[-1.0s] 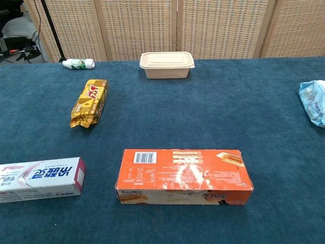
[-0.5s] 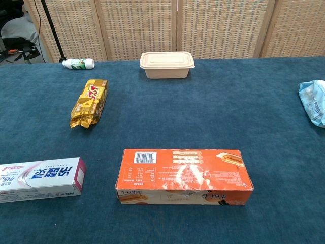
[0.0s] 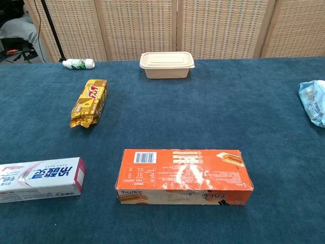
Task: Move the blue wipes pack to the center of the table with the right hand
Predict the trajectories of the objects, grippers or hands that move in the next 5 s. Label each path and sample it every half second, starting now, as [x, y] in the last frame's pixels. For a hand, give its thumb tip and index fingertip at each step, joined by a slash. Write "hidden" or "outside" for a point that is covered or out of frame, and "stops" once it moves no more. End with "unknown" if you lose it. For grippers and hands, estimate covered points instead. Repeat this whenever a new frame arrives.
blue wipes pack: [321, 103] [321, 103] [321, 103] [319, 104] [305, 110] [276, 118] [235, 122] [199, 125] [183, 129] stops
right robot hand: outside outside outside outside [311, 85]/[316, 94] [272, 92]/[277, 100] [231, 93]/[235, 102] [196, 95]/[200, 104] [179, 92]/[182, 101] [192, 70]/[192, 65] [249, 65]/[233, 1]

